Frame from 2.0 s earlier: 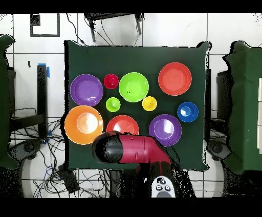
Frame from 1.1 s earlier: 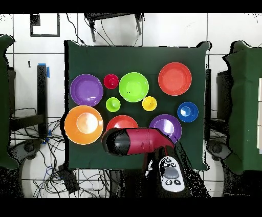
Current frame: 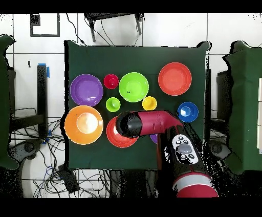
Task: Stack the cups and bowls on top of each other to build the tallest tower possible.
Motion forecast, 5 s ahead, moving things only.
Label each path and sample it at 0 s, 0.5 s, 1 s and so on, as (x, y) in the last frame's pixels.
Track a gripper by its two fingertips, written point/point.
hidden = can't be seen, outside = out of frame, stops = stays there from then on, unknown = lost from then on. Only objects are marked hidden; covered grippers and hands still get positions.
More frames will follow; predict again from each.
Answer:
gripper: (131, 120)/(139, 118) (133, 111)/(140, 109) (134, 104)/(142, 102) (138, 104)/(145, 101) (140, 103)/(147, 100) (139, 105)/(146, 101) (138, 109)/(145, 106) (139, 113)/(146, 110) (142, 114)/(149, 110) (143, 114)/(150, 111) (140, 112)/(147, 109)

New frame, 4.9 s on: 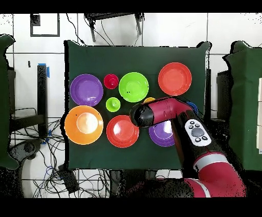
yellow cup: (150, 104) (150, 105) (148, 105) (148, 105) (149, 102) (146, 95) hidden hidden hidden hidden hidden
gripper: (142, 114)/(149, 110) (138, 111)/(144, 108) (142, 108)/(142, 108) (143, 109)/(143, 109) (143, 106)/(143, 106) (141, 99)/(141, 99) (134, 93)/(134, 93) (129, 89)/(129, 89) (122, 77)/(122, 77) (111, 64)/(111, 64) (103, 48)/(103, 48)

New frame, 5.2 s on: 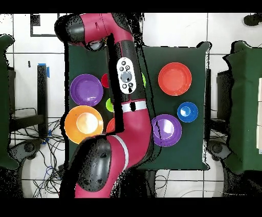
yellow cup: hidden hidden hidden hidden hidden (120, 41) (123, 46) (126, 47) (129, 47) (133, 47) (136, 46)
gripper: (102, 43)/(102, 43) (109, 35)/(109, 35) (114, 32)/(114, 32) (117, 32)/(117, 32) (118, 35)/(118, 35) (116, 43)/(116, 43) (118, 51)/(118, 51) (121, 51)/(121, 51) (124, 52)/(124, 52) (128, 51)/(128, 51) (131, 50)/(131, 50)

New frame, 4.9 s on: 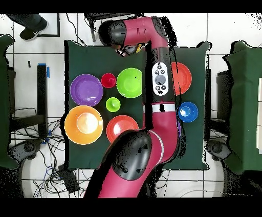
yellow cup: (135, 46) (137, 48) (139, 50) (138, 51) (135, 52) (133, 52) (135, 53) (135, 53) (137, 54) (139, 54) (139, 55)
gripper: (131, 50)/(131, 50) (133, 52)/(133, 52) (134, 54)/(134, 54) (134, 55)/(134, 55) (129, 56)/(129, 56) (129, 56)/(129, 56) (131, 57)/(131, 57) (129, 58)/(129, 58) (131, 59)/(131, 59) (133, 59)/(133, 59) (134, 60)/(134, 60)

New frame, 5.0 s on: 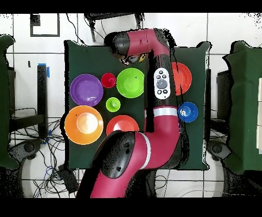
gripper: (134, 60)/(134, 60) (134, 64)/(139, 58) (133, 63)/(138, 57) (129, 62)/(135, 56) (128, 55)/(133, 49) (127, 46)/(133, 39) (124, 49)/(130, 41) (123, 66)/(129, 59) (122, 85)/(128, 79) (122, 99)/(127, 93) (123, 105)/(128, 100)

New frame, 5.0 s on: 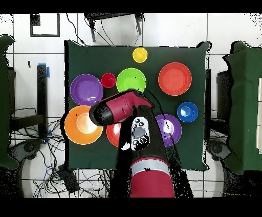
gripper: (123, 106)/(129, 100) (123, 110)/(129, 105) (117, 110)/(123, 105) (107, 109)/(113, 104) (106, 103)/(112, 98) (105, 91)/(112, 86) (108, 78)/(114, 74) (107, 63)/(114, 59) (104, 58)/(111, 54) (104, 59)/(111, 55) (106, 60)/(114, 56)

